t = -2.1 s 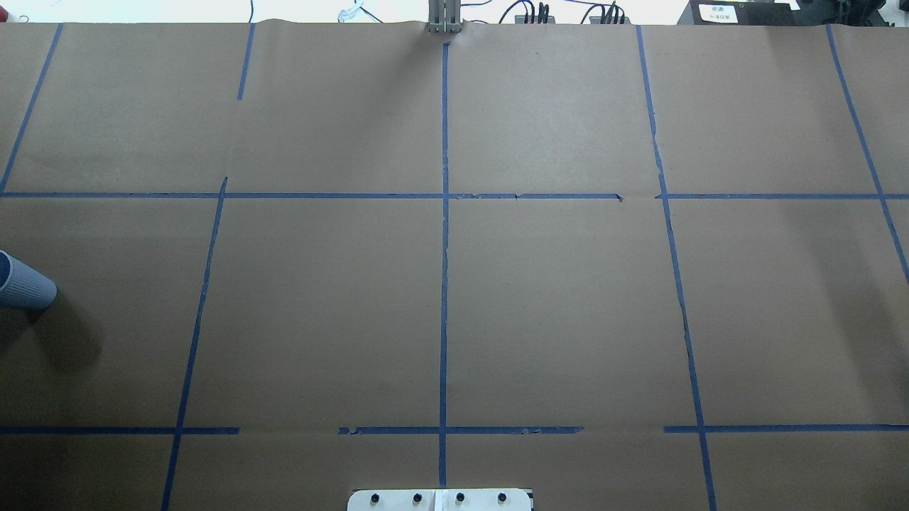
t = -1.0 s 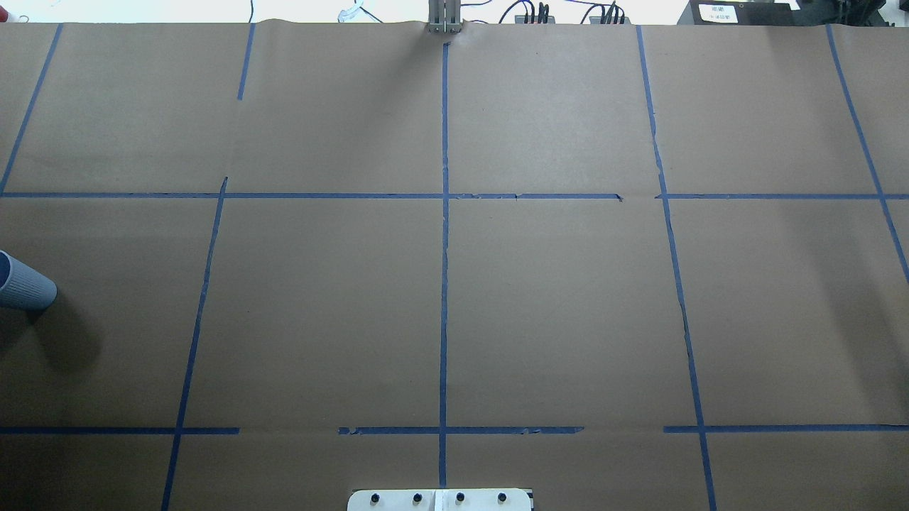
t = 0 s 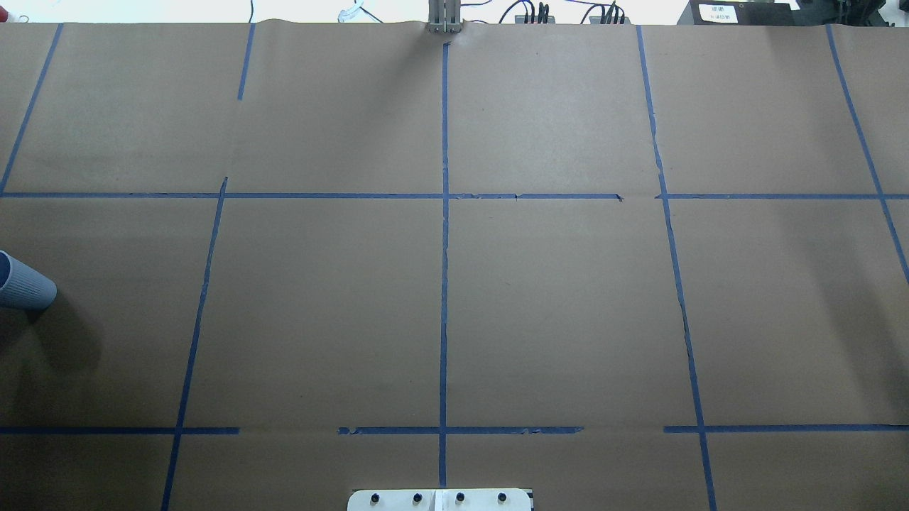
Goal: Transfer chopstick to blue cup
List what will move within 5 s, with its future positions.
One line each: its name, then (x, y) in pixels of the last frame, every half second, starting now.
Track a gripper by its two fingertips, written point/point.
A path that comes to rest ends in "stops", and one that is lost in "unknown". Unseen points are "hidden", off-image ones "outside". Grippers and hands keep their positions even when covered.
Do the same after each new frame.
blue cup: (18, 280) (18, 280) (27, 269) (143, 244) (341, 236) (436, 242) stops
robot's left gripper: outside outside outside (75, 227)/(77, 227) (330, 249)/(332, 248) (414, 249)/(416, 248) (421, 252)/(423, 251) (414, 252)/(420, 251) (382, 236)/(429, 223) (315, 214)/(372, 191) (293, 212)/(349, 186)

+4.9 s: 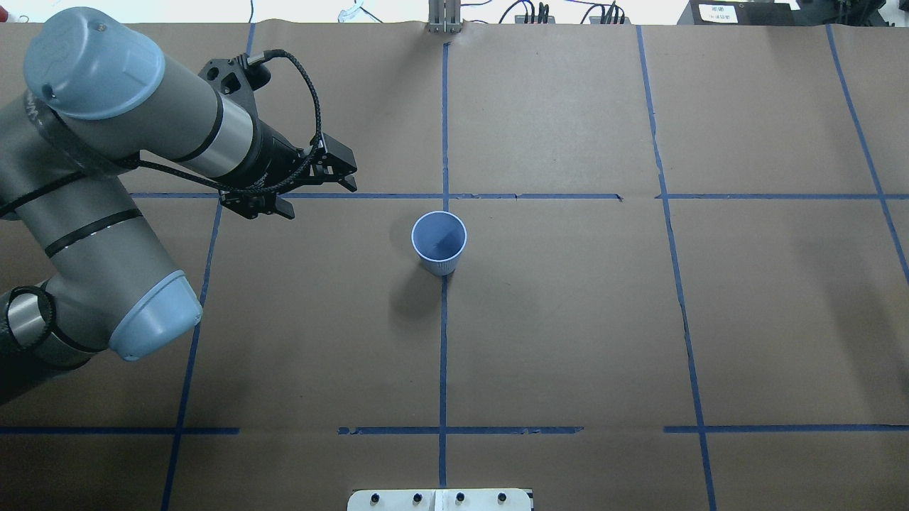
robot's left gripper: (294, 211)/(350, 186) (291, 213)/(347, 187) (291, 214)/(347, 187) (286, 217)/(342, 189) (285, 217)/(341, 190) (284, 217)/(340, 190) (282, 220)/(337, 193) (281, 221)/(336, 194) (270, 222)/(325, 194) (239, 208)/(294, 178) (226, 199)/(280, 169)
robot's right gripper: outside outside outside outside outside outside outside outside outside outside (716, 128)/(721, 134)

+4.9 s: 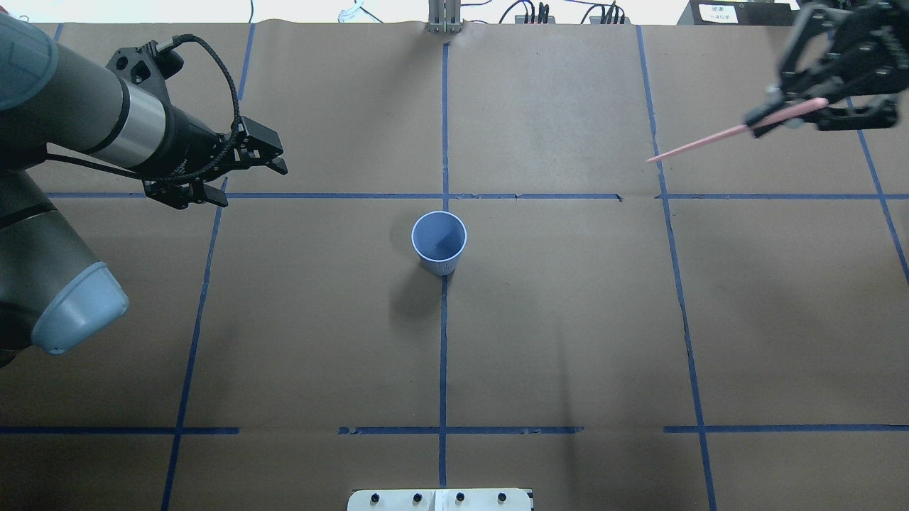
pink chopstick: (737, 131) (589, 148) (492, 168) (465, 196) (451, 218) (449, 233) (446, 251) (443, 261) stops
robot's left gripper: (227, 200)/(281, 170) (225, 199)/(278, 170) (225, 200)/(278, 171) (226, 200)/(279, 171) (226, 200)/(279, 171) (226, 200)/(279, 171) (224, 202)/(277, 174) (169, 206)/(224, 185) (30, 212)/(86, 206) outside outside
robot's right gripper: (746, 128)/(751, 134) (592, 144)/(598, 149) (493, 165)/(499, 169) (460, 188)/(466, 192) (453, 213)/(458, 216) (443, 224)/(450, 228) (432, 195)/(478, 220) (569, 107)/(621, 151) (757, 116)/(804, 145) outside outside

